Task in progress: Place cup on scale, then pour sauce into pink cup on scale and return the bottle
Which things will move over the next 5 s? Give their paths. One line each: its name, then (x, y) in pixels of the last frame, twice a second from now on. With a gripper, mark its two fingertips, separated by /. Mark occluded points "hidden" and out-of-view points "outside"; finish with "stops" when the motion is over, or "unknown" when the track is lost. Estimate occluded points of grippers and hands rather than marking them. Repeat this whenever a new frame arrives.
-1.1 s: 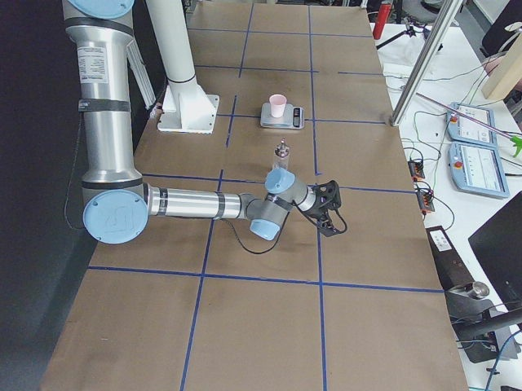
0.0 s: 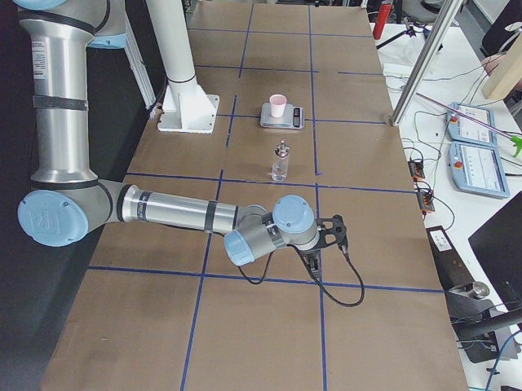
robot's left gripper: (318, 3)/(315, 10) (315, 2)/(312, 9) (305, 4)/(303, 11) outside/(302, 1) outside/(296, 0) outside outside outside outside outside outside
robot's right gripper: (312, 241)/(317, 269) (299, 230)/(303, 256) (283, 231)/(289, 258) stops

